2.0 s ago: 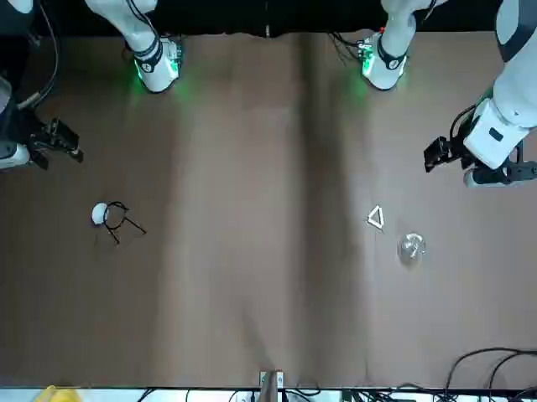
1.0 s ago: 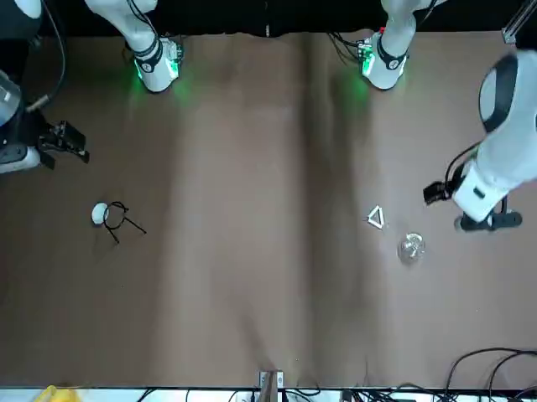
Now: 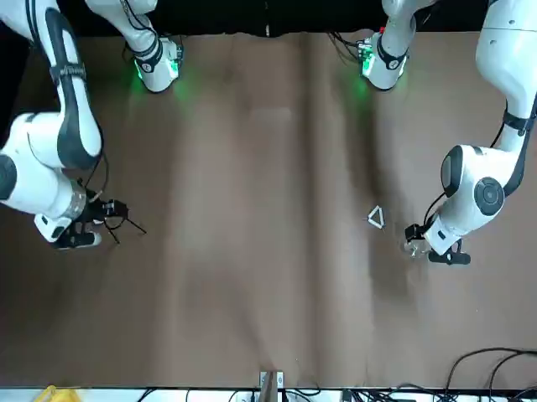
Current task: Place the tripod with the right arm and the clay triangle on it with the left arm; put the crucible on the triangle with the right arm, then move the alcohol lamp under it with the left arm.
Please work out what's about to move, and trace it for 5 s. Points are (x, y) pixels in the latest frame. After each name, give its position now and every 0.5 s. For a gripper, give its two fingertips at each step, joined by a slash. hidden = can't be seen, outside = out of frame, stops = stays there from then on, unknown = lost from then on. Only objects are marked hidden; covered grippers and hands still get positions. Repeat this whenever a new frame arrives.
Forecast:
black wire tripod: (121, 220) (121, 220) (121, 220) (121, 220) (121, 220) (123, 221) (134, 217) (158, 213) (188, 209) (206, 207) (220, 211)
left gripper: (128, 209)/(126, 215) (123, 211)/(122, 216) (119, 212)/(118, 217) (115, 213)/(115, 218) (113, 216)/(112, 220) (112, 218)/(111, 223) (123, 216)/(122, 220) (148, 210)/(148, 215) (180, 204)/(179, 208) (201, 200)/(200, 205) (216, 203)/(216, 208)
right gripper: (405, 235)/(408, 243) (406, 236)/(408, 243) (406, 237)/(409, 244) (404, 235)/(407, 242) (392, 225)/(394, 232) (383, 216)/(385, 224) (376, 214)/(379, 222) (372, 215)/(374, 222) stops

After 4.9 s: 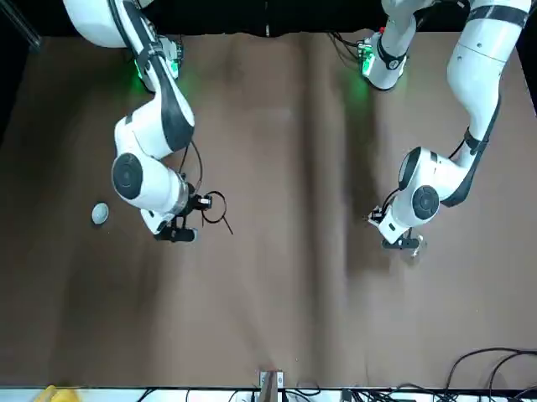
black wire tripod: (216, 210) (232, 214) (248, 218) (255, 220) (257, 221) stops
white clay triangle: (376, 218) (380, 222) (383, 227) (399, 232) (401, 229) (395, 220) (374, 214) (352, 208) (319, 206) (286, 205) (266, 204)
left gripper: (211, 203)/(211, 207) (230, 206)/(229, 210) (248, 209)/(248, 213) (256, 210)/(255, 215) (258, 211)/(258, 215) (259, 210)/(258, 215) (262, 208)/(260, 215) (255, 205)/(253, 215) (211, 206)/(209, 215) (167, 207)/(166, 216) (133, 208)/(132, 216)
right gripper: (372, 216)/(373, 220) (376, 220)/(378, 224) (380, 224)/(382, 229) (390, 228)/(392, 232) (392, 226)/(394, 231) (392, 216)/(393, 220) (374, 210)/(376, 215) (353, 205)/(355, 210) (320, 202)/(321, 206) (286, 199)/(288, 203) (265, 197)/(267, 202)

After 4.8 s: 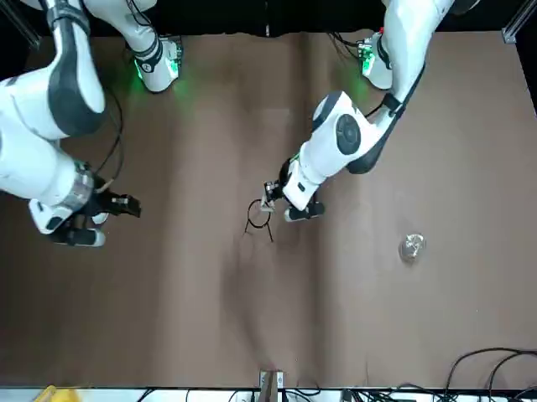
white crucible: (100, 214) (100, 214) (100, 214) (100, 214) (100, 214) (100, 214) (100, 213) (102, 213) (117, 215) (139, 214) (189, 207)
left gripper: (140, 208)/(139, 216) (122, 207)/(122, 216) (104, 207)/(104, 216) (93, 207)/(93, 217) (95, 209)/(94, 218) (97, 210)/(97, 218) (100, 210)/(100, 215) (98, 212)/(98, 216) (112, 214)/(112, 218) (134, 214)/(134, 218) (182, 205)/(182, 209)
right gripper: (266, 197)/(268, 201) (263, 198)/(265, 202) (261, 199)/(263, 204) (259, 200)/(261, 205) (257, 200)/(260, 207) (271, 206)/(275, 214) (308, 217)/(311, 225) (376, 219)/(378, 226) (411, 218)/(423, 231) (440, 219)/(459, 238) (444, 226)/(461, 250)

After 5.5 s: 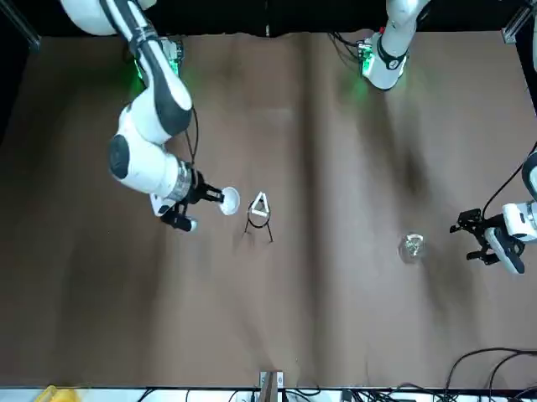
white crucible: (229, 201) (254, 202) (261, 203) stops
glass alcohol lamp: (411, 248) (411, 248) (411, 248) (411, 248) (411, 248) (413, 247) (412, 247) (411, 247) (393, 247) (343, 238) (310, 232)
left gripper: (224, 197)/(223, 201) (249, 197)/(248, 201) (256, 198)/(255, 202) (256, 200)/(255, 204) (256, 202)/(255, 207) (258, 205)/(256, 211) (224, 213)/(222, 219) (165, 216)/(164, 222) (114, 206)/(112, 212) (94, 170)/(92, 176) (89, 165)/(87, 171)
right gripper: (450, 231)/(467, 258) (440, 235)/(453, 269) (436, 240)/(449, 273) (432, 238)/(446, 269) (421, 232)/(434, 263) (410, 232)/(421, 263) (404, 233)/(414, 263) (403, 234)/(411, 262) (387, 232)/(391, 262) (338, 224)/(339, 253) (304, 219)/(305, 247)

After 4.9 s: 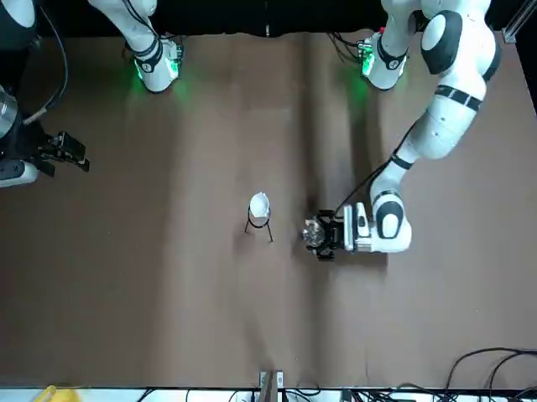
glass alcohol lamp: (313, 234) (289, 223) (279, 219) (277, 222) (274, 222) (272, 223) (270, 222) stops
left gripper: (89, 165)/(87, 171) (87, 164)/(84, 170) (83, 148)/(80, 154) (83, 148)/(80, 155) (84, 151)/(81, 157) (82, 153)/(79, 159) (81, 155)/(79, 160) (84, 154)/(81, 160) stops
right gripper: (307, 220)/(308, 249) (285, 210)/(284, 238) (276, 207)/(276, 234) (272, 210)/(272, 237) (268, 210)/(270, 237) (266, 210)/(268, 237) (264, 210)/(266, 237) (262, 210)/(265, 237) (262, 211)/(265, 238) stops

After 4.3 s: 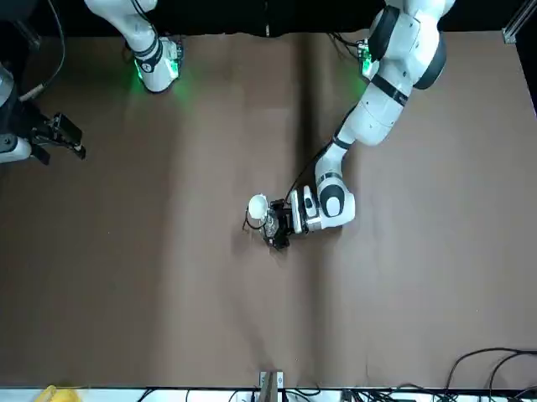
glass alcohol lamp: (268, 224) (269, 226) (270, 227) (271, 229) (275, 233) (277, 236) (278, 239) (279, 242) (278, 243) (276, 242) (274, 241)
right gripper: (262, 212)/(266, 239) (262, 213)/(267, 240) (263, 214)/(267, 241) (264, 216)/(268, 243) (268, 220)/(272, 248) (271, 223)/(275, 250) (273, 226)/(277, 254) (279, 227)/(283, 257) (286, 231)/(289, 259) (286, 232)/(289, 256) (281, 228)/(283, 250)

